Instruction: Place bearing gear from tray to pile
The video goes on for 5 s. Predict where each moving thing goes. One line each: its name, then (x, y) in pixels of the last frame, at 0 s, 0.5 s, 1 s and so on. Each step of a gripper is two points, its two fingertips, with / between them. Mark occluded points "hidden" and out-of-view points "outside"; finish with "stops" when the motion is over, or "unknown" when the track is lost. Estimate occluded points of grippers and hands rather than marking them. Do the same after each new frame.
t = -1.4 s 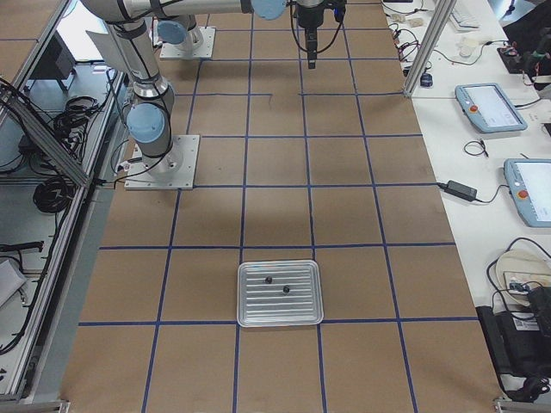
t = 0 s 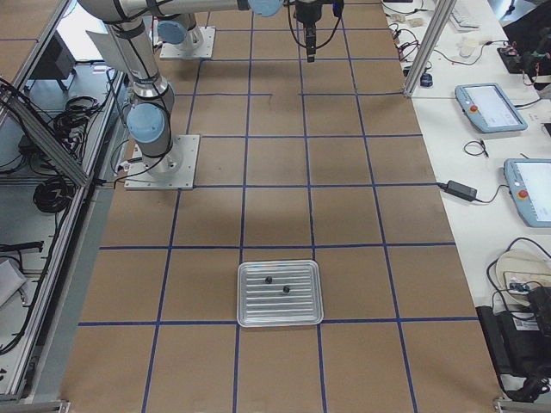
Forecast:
robot's right gripper: (310, 43)/(311, 61) (316, 61)/(323, 79) (309, 136)/(322, 158) (289, 215)/(303, 242) (279, 240)/(294, 264) (263, 252)/(278, 275) (257, 264)/(273, 285) (258, 268)/(275, 288) (262, 269)/(277, 286) (263, 271)/(275, 285) (266, 276)/(272, 282)

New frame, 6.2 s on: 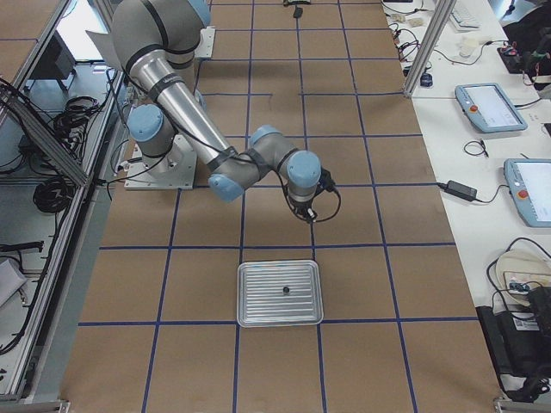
small black bearing gear: (311, 221) (328, 146) (319, 123) (308, 106) (298, 91) hidden hidden hidden hidden (292, 87) (291, 86)
robot's left gripper: outside outside outside outside outside outside (292, 3)/(294, 12) (293, 44)/(298, 55) (288, 66)/(297, 77) (287, 75)/(296, 86) (287, 79)/(293, 89)
robot's right gripper: (296, 208)/(301, 215) (318, 139)/(322, 144) (312, 94)/(314, 99) (302, 80)/(304, 84) (298, 82)/(302, 88) (307, 89)/(317, 102) (321, 124)/(331, 139) (309, 185)/(318, 207) (290, 231)/(298, 256) (287, 264)/(295, 290) (283, 272)/(291, 298)

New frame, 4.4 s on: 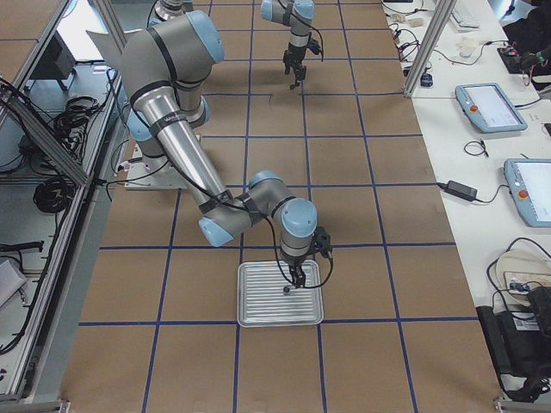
small black bearing gear: (292, 87) (291, 87) (290, 86) (291, 71) (293, 48) hidden hidden hidden hidden hidden hidden
small black bearing gear: (286, 290) hidden hidden hidden hidden hidden (320, 192) (314, 154) (305, 100) (303, 90) (302, 93)
robot's left gripper: (288, 73)/(297, 84) (287, 78)/(294, 89) (288, 84)/(290, 88) (291, 78)/(292, 80) (290, 40)/(291, 41) (280, 14)/(281, 15) (276, 11)/(277, 13) (277, 13)/(277, 15) (277, 8)/(280, 14) (280, 3)/(284, 11) (284, 5)/(288, 14)
robot's right gripper: (287, 257)/(295, 284) (284, 271)/(292, 297) (282, 273)/(290, 298) (283, 278)/(289, 295) (284, 282)/(287, 291) (287, 272)/(290, 281) (306, 208)/(309, 216) (315, 122)/(316, 128) (304, 90)/(304, 95) (301, 82)/(300, 86) (300, 82)/(299, 86)

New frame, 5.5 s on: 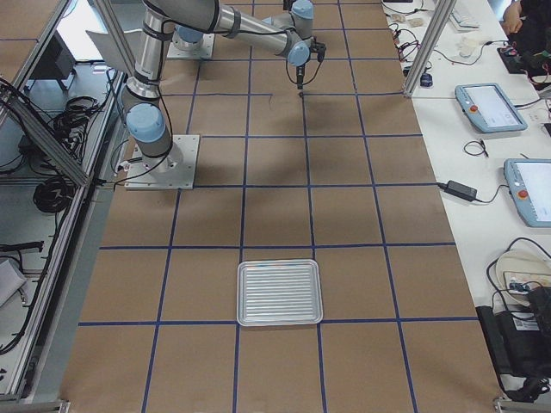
small black bearing gear: (301, 95) (302, 96) (303, 96) (303, 96) (303, 96) (303, 96) (303, 96) (303, 96) (303, 96) (306, 78) (307, 65)
robot's left gripper: (286, 10)/(290, 19) (287, 14)/(292, 23) (289, 21)/(292, 31) (294, 37)/(301, 47) (303, 64)/(313, 73) (301, 82)/(310, 93) (298, 88)/(306, 98) (299, 89)/(306, 99) (300, 93)/(303, 98) (304, 86)/(306, 89) (305, 40)/(306, 43)
robot's right gripper: (300, 80)/(300, 88) (301, 78)/(300, 88) (311, 71)/(311, 83) (310, 57)/(313, 72) (304, 45)/(308, 60) (298, 44)/(303, 59) (295, 42)/(299, 57) stops

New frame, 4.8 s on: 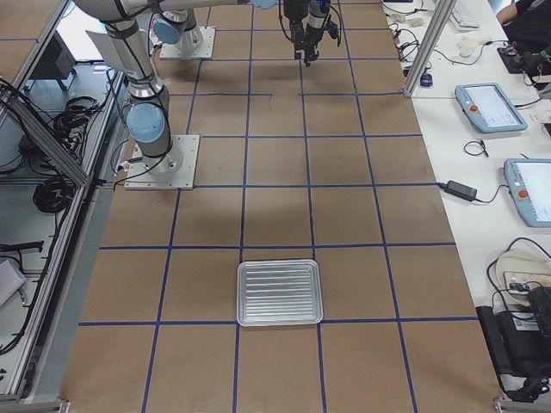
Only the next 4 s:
robot's left gripper: (306, 61)/(308, 64) (298, 16)/(298, 18) (291, 10)/(291, 12) (286, 15)/(286, 18) (282, 15)/(282, 18) (282, 9)/(284, 15) outside outside outside

